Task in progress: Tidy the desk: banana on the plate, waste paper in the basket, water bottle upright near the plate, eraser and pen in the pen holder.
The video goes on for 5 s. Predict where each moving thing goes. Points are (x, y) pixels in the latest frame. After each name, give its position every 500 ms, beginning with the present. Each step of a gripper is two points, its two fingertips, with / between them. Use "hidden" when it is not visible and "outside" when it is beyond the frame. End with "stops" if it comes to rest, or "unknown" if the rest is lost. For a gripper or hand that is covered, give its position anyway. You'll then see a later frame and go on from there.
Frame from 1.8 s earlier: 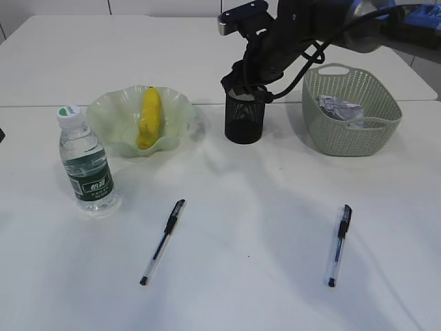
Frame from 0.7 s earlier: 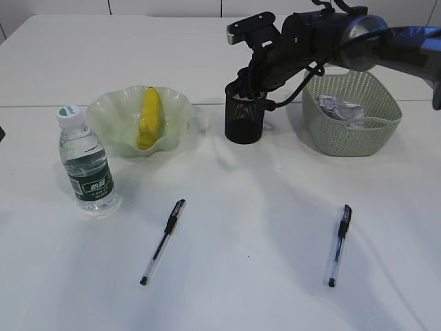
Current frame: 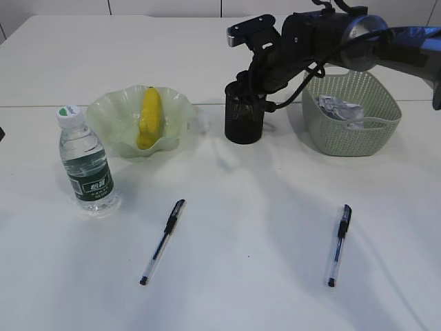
robot's right gripper: (238, 96)/(255, 89) (241, 91)/(257, 84) (245, 78)/(263, 70) (258, 50)/(277, 42) (281, 56)/(303, 47) (316, 85)/(339, 75) (347, 158)/(372, 147) (335, 210)/(362, 205) (330, 217)/(358, 217) (321, 239)/(348, 242) (326, 235)/(344, 237)

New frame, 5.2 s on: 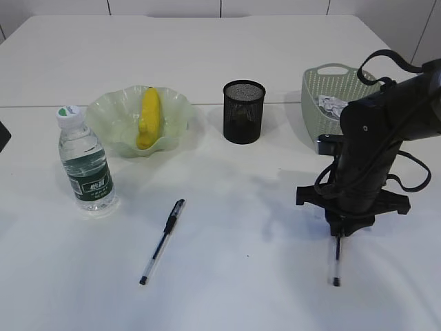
black-capped clear pen: (339, 246) (345, 245) (351, 210) (355, 161) (332, 109) (312, 65) (291, 40) (270, 39) (256, 41) (246, 42) (243, 50)
robot's left gripper: outside/(5, 139) outside/(5, 139) outside/(5, 139) outside/(5, 140) outside/(5, 140) outside/(8, 141) outside/(9, 141) outside/(11, 143) outside/(14, 150) outside/(14, 153) outside/(14, 154)
robot's right gripper: (332, 234)/(344, 235) (337, 233)/(344, 234) (341, 198)/(346, 198) (345, 148)/(350, 147) (324, 98)/(329, 97) (303, 48)/(308, 47) (286, 15)/(291, 14) (264, 19)/(268, 18) (255, 33)/(259, 33) (242, 32)/(246, 31) (238, 45)/(241, 44)

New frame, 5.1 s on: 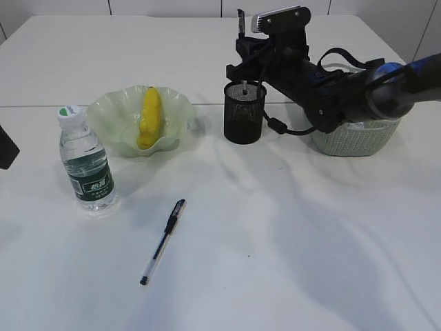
black-capped clear pen: (243, 52) (247, 59) (243, 80) (239, 100) (238, 108) stops
robot's left gripper: outside/(14, 154) outside/(15, 153) outside/(20, 153) outside/(24, 146) outside/(27, 141) outside/(27, 141) (1, 141)/(30, 145) outside/(29, 149) (0, 162)/(30, 166) (14, 168)/(43, 171) (21, 158)/(50, 160)
robot's right gripper: (241, 47)/(244, 46) (245, 53)/(248, 52) (242, 54)/(252, 51) (239, 54)/(255, 50) (241, 42)/(258, 37) (253, 22)/(272, 16) (222, 36)/(239, 31) outside outside outside outside

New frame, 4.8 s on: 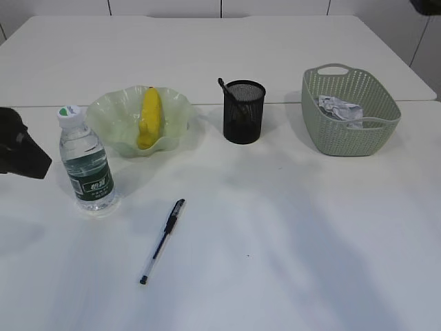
robot's left gripper: (18, 162)/(47, 164) (23, 153)/(52, 155) (27, 145)/(56, 146) (36, 148)/(65, 150) (94, 186)/(122, 190) (112, 198)/(140, 202) (137, 212)/(164, 219) (154, 209)/(180, 215) (158, 218)/(184, 224) (174, 225)/(196, 230) (177, 229)/(189, 232)

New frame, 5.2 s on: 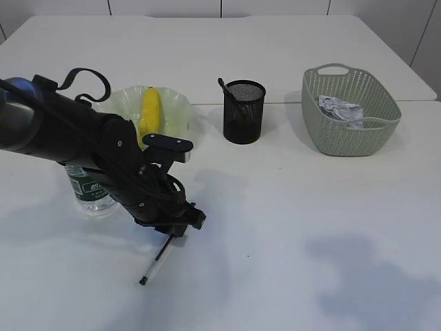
black-capped clear pen: (167, 243) (165, 245) (175, 190) (189, 131) (202, 86) (200, 61) (189, 49) (190, 43) (206, 36) (221, 24) (229, 28)
robot's left gripper: (178, 231)/(185, 233) (179, 232)/(180, 233) (186, 178)/(188, 179) (197, 121)/(199, 121) (205, 70)/(207, 70) (208, 51)/(210, 52) (172, 39)/(173, 39) (189, 36)/(190, 37) (202, 31)/(203, 31) (217, 16)/(218, 16) (225, 24)/(226, 24)

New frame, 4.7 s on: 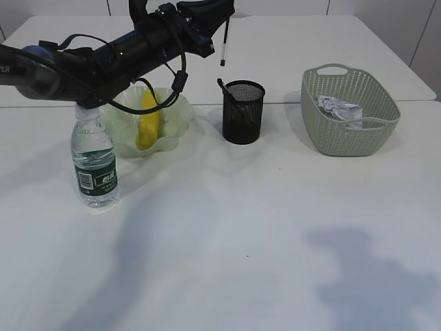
black-capped clear pen: (227, 19) (230, 35) (230, 40) (235, 34) (240, 29) (245, 32) (248, 29) (234, 16) (194, 7) (162, 2) (153, 14)
robot's left gripper: (220, 17)/(221, 17) (226, 30)/(226, 31) (225, 31)/(226, 32) (230, 23)/(231, 24) (237, 16)/(238, 16) (238, 21)/(239, 22) (245, 23)/(246, 23) outside outside outside outside
robot's right gripper: outside outside outside outside outside outside outside outside (437, 142)/outside (362, 98)/(379, 91) (295, 37)/(316, 30)

